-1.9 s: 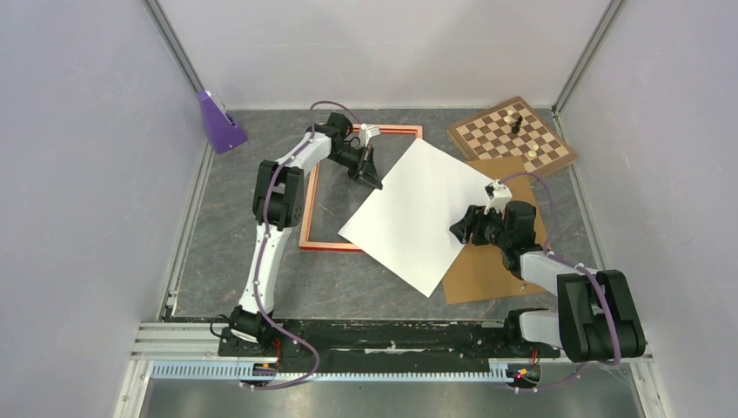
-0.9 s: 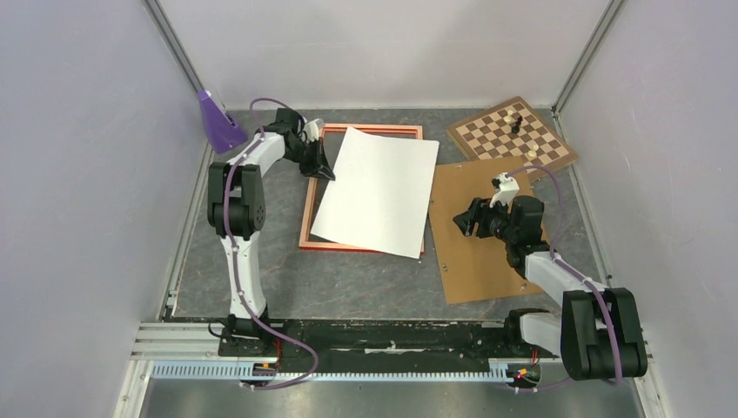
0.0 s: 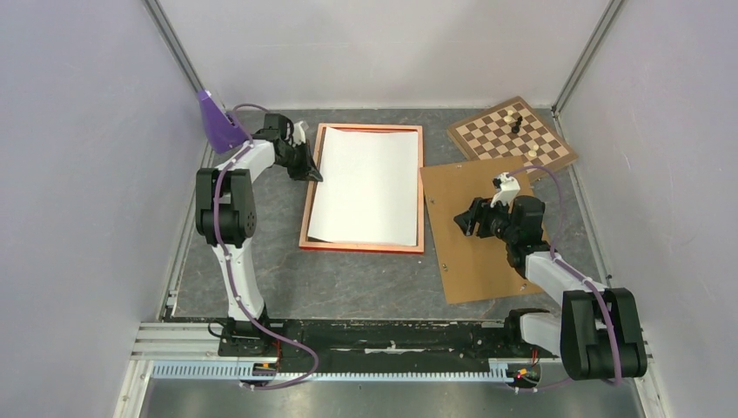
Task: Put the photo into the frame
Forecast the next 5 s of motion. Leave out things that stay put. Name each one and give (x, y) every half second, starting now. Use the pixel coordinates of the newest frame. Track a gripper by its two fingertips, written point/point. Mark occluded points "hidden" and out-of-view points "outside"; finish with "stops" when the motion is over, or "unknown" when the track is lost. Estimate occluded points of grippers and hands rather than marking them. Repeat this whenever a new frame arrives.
robot's left gripper: (322, 179)/(322, 179) (321, 176)/(321, 176) (321, 175)/(321, 175) (323, 176)/(323, 176) (323, 177)/(323, 177) (321, 181)/(321, 181) (321, 182)/(321, 182) (316, 183)/(326, 179) (310, 175)/(326, 169) (304, 169)/(325, 164) (304, 171)/(326, 169)
robot's right gripper: (455, 217)/(471, 214) (455, 217)/(471, 214) (455, 217)/(472, 214) (456, 217)/(472, 214) (456, 217)/(472, 214) (456, 217)/(472, 214) (456, 217)/(472, 214) (456, 217)/(472, 214) (456, 216)/(472, 214) (471, 206)/(497, 203) (515, 201)/(550, 203)

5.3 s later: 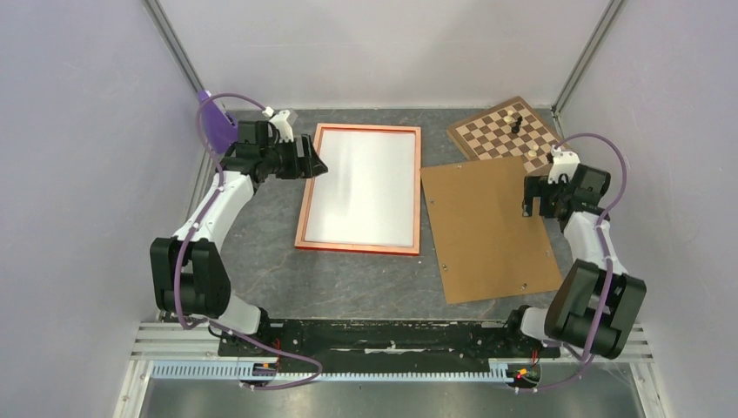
brown backing board: (488, 230) (488, 230) (488, 230) (488, 230) (488, 230) (483, 234) (473, 244) (470, 246) (470, 242) (464, 238) (459, 236)
robot's left gripper: (305, 169)/(326, 169) (307, 171)/(328, 171) (307, 172)/(328, 172) (307, 173)/(328, 174) (309, 178)/(330, 179) (311, 179)/(331, 180) (311, 179)/(332, 181) (329, 185)/(348, 189) (364, 184)/(382, 186) (383, 182)/(402, 182) (377, 188)/(396, 188)
robot's right gripper: (524, 204)/(557, 202) (521, 205)/(547, 198) (519, 210)/(540, 203) (519, 205)/(538, 197) (523, 205)/(537, 194) (514, 207)/(523, 197) (513, 212)/(514, 211) (515, 213)/(516, 213) (514, 205)/(515, 205) (505, 197)/(505, 197) (497, 192)/(497, 192)

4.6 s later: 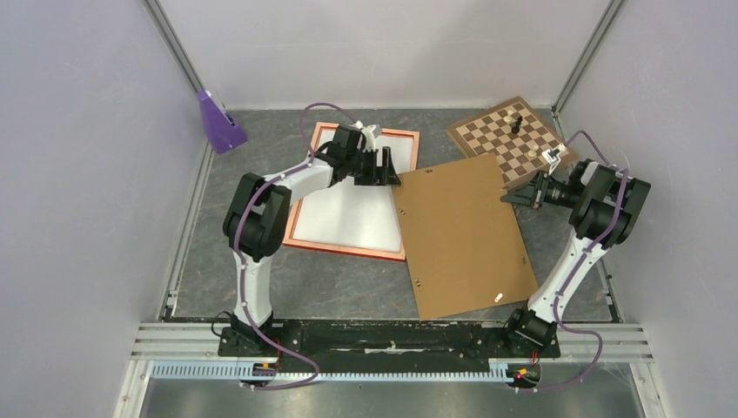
brown backing board: (462, 237) (458, 236) (458, 236) (458, 236) (457, 235) (453, 229) (438, 215) (418, 204) (396, 205) (380, 221) (378, 225)
robot's left gripper: (381, 184)/(400, 184) (379, 184)/(396, 184) (384, 192)/(397, 189) (395, 195)/(401, 192) (398, 193)/(398, 193) (398, 181)/(398, 181) (388, 163)/(388, 163) (373, 144)/(373, 144) (348, 152)/(348, 151) (335, 167)/(336, 167) (335, 172)/(335, 172)
robot's right gripper: (502, 196)/(503, 195) (496, 192)/(496, 192) (496, 190)/(496, 190) (495, 191)/(496, 190) (496, 193)/(496, 192) (496, 192)/(499, 187) (498, 192)/(508, 184) (482, 186)/(500, 173) (461, 193)/(482, 179) (433, 185)/(452, 169) (431, 183)/(449, 167)

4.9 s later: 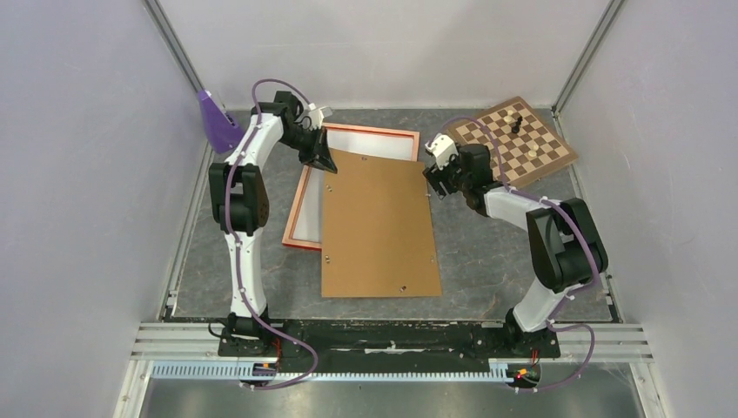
white photo sheet: (357, 189) (357, 189) (357, 189) (357, 189) (357, 189) (357, 189) (354, 187) (352, 185) (352, 185) (345, 180) (338, 176)
orange picture frame: (356, 191) (356, 191) (356, 191) (356, 191) (356, 191) (356, 191) (353, 188) (351, 186) (351, 186) (343, 181) (337, 176)
brown backing board: (378, 225) (378, 227) (378, 227) (378, 228) (378, 229) (378, 230) (376, 223) (374, 217) (370, 209) (358, 195) (347, 184)
robot's left gripper: (335, 172)/(335, 172) (335, 173)/(336, 173) (335, 174)/(336, 174) (336, 175)/(336, 175) (335, 176)/(335, 176) (334, 177)/(334, 176) (331, 170)/(331, 170) (328, 165)/(329, 165) (327, 162)/(327, 162) (299, 144)/(312, 148) (299, 138)/(320, 144)
robot's right gripper: (432, 182)/(450, 166) (429, 191)/(445, 175) (429, 191)/(444, 175) (429, 192)/(443, 176) (430, 196)/(444, 180) (430, 199)/(444, 184) (431, 193)/(449, 178) (432, 201)/(451, 188) (428, 210)/(447, 197) (422, 216)/(443, 204) (421, 215)/(441, 203)

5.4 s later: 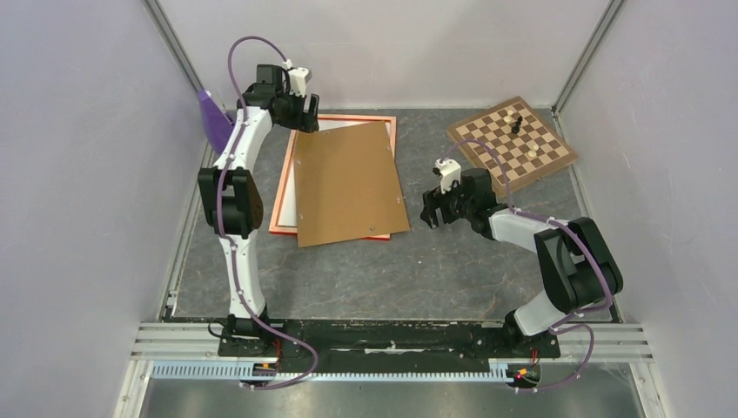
white photo sheet: (338, 176) (338, 176) (338, 176) (338, 176) (339, 176) (359, 197) (383, 221) (397, 222) stops
orange picture frame: (337, 176) (337, 176) (337, 176) (337, 176) (337, 176) (358, 198) (383, 222) (397, 223) stops
brown backing board: (347, 184) (347, 184) (347, 184) (347, 184) (348, 184) (368, 208) (392, 233) (409, 233) stops
robot's left gripper: (294, 123)/(317, 128) (275, 164)/(296, 168) (269, 182)/(284, 184) (276, 192)/(287, 193) (281, 194)/(285, 194) (293, 208)/(297, 208) (318, 231)/(323, 232) (335, 240)/(340, 239) (333, 207)/(353, 208) (352, 186)/(368, 187) (359, 181)/(370, 182)
robot's right gripper: (421, 215)/(441, 203) (420, 215)/(440, 202) (421, 215)/(440, 202) (422, 214)/(441, 202) (426, 212)/(445, 200) (430, 210)/(450, 196) (440, 215)/(459, 203) (447, 226)/(464, 213) (452, 231)/(469, 219) (451, 237)/(465, 229) (457, 241)/(461, 239)

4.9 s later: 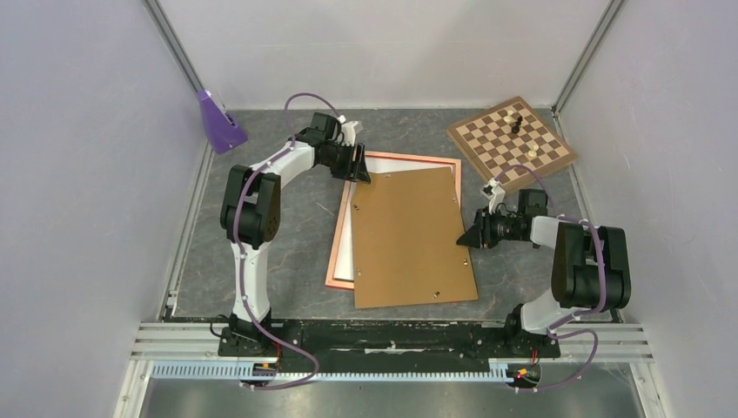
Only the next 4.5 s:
robot's left gripper: (358, 180)/(370, 182) (363, 184)/(369, 184) (365, 183)/(368, 183) (360, 182)/(364, 182) (354, 181)/(363, 181) (353, 180)/(364, 181) (353, 179)/(364, 182) (354, 179)/(369, 183) (340, 170)/(360, 177) (324, 191)/(345, 195)
robot's right gripper: (457, 240)/(461, 238) (460, 244)/(463, 242) (463, 247)/(465, 245) (464, 248)/(467, 246) (464, 248)/(467, 246) (465, 248)/(468, 246) (466, 246)/(468, 245) (466, 246)/(469, 245) (467, 240)/(476, 235) (464, 240)/(473, 236)

